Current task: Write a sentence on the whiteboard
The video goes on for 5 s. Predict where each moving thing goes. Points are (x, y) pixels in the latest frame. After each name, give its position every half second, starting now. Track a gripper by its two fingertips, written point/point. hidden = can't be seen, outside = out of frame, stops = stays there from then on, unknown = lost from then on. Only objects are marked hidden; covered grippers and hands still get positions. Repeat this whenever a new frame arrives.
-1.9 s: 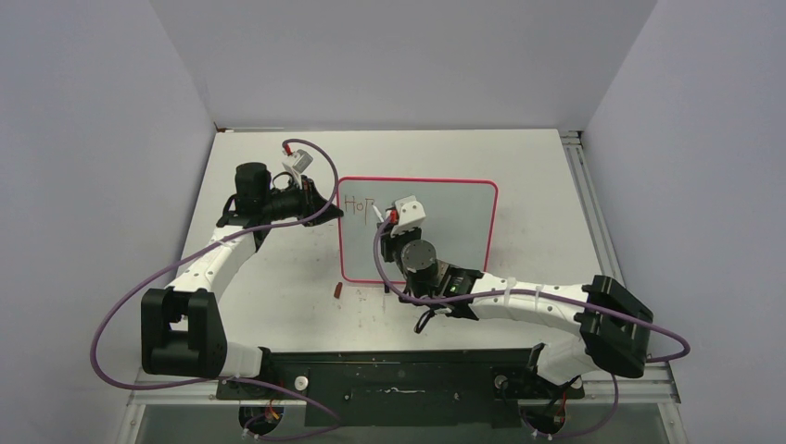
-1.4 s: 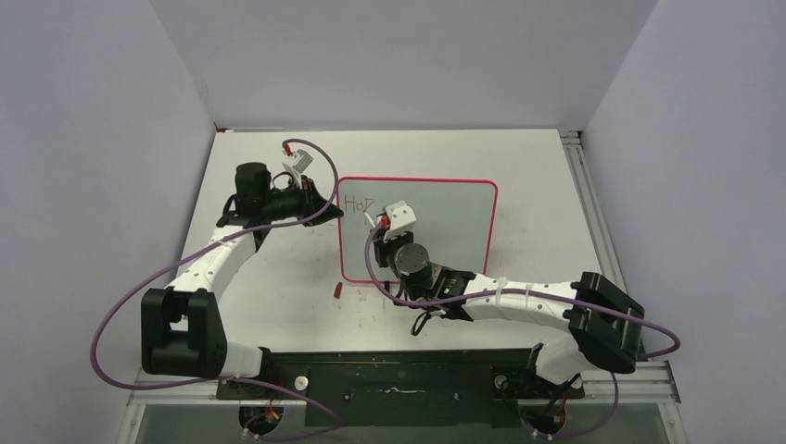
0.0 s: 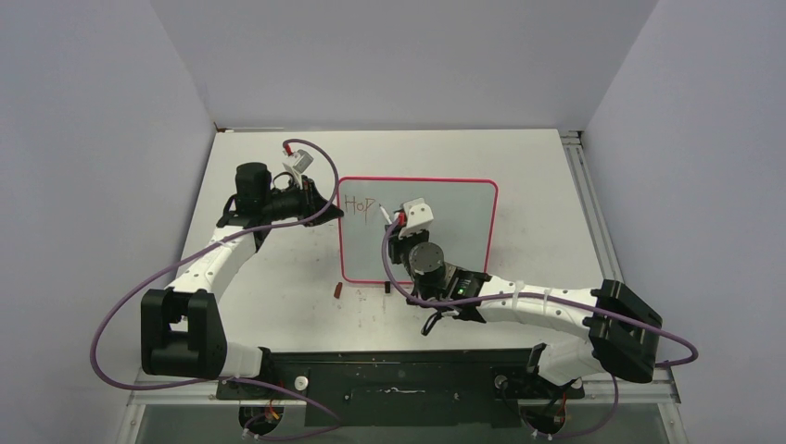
white marker pen: (389, 220) (392, 220) (395, 220) (389, 219) (387, 221) (388, 227) (391, 229) (394, 229) (395, 230) (407, 223) (418, 217)
robot's right gripper: (389, 225)/(395, 223) (394, 233)/(400, 231) (398, 229)/(404, 227) (389, 229)/(395, 227) (388, 233)/(394, 230) (389, 239)/(395, 237) (393, 242)/(399, 239) (397, 242)/(403, 240) (395, 241)/(401, 239) (404, 237)/(410, 235) (416, 229)/(422, 227)

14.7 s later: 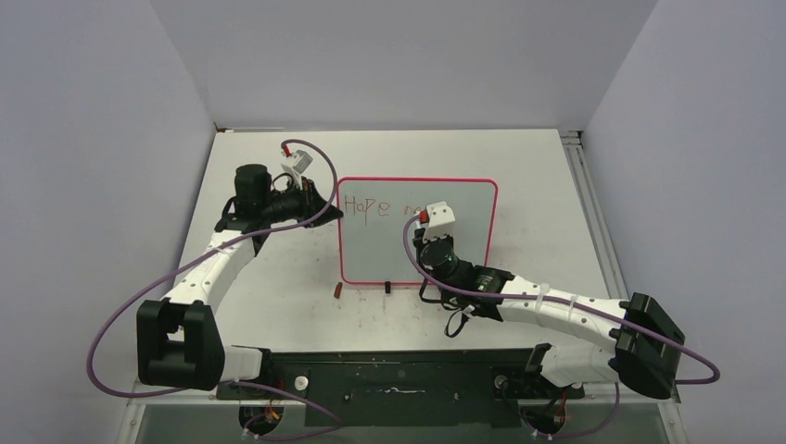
white marker pen: (420, 222) (423, 226) (427, 228) (430, 225) (431, 218) (433, 218) (432, 222) (434, 226) (435, 222) stops
robot's right gripper: (420, 242)/(425, 240) (421, 246)/(427, 245) (427, 249)/(433, 248) (429, 241)/(435, 239) (430, 238)/(436, 236) (431, 236)/(437, 234) (431, 242)/(437, 240) (432, 248)/(438, 247) (433, 245)/(439, 244) (433, 238)/(439, 236) (434, 236)/(440, 234)

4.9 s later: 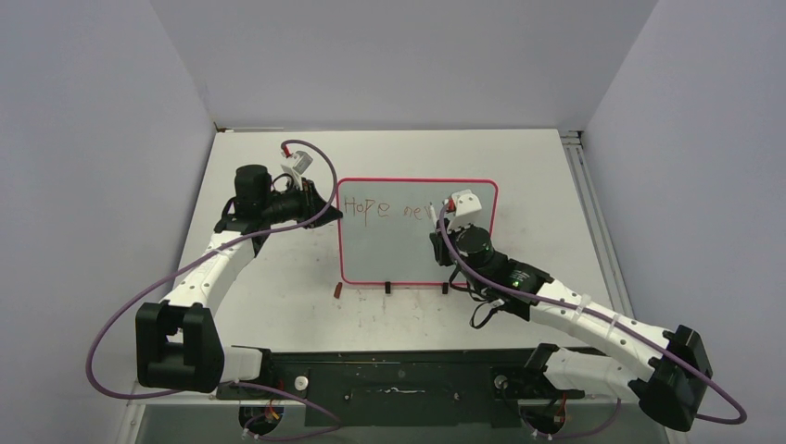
robot's right gripper: (434, 235)/(440, 233) (435, 242)/(441, 240) (437, 242)/(442, 241) (438, 243)/(444, 242) (441, 245)/(447, 243) (444, 242)/(449, 240) (441, 239)/(447, 237) (438, 240)/(444, 238) (437, 243)/(442, 241) (437, 249)/(443, 247) (442, 249)/(447, 248)

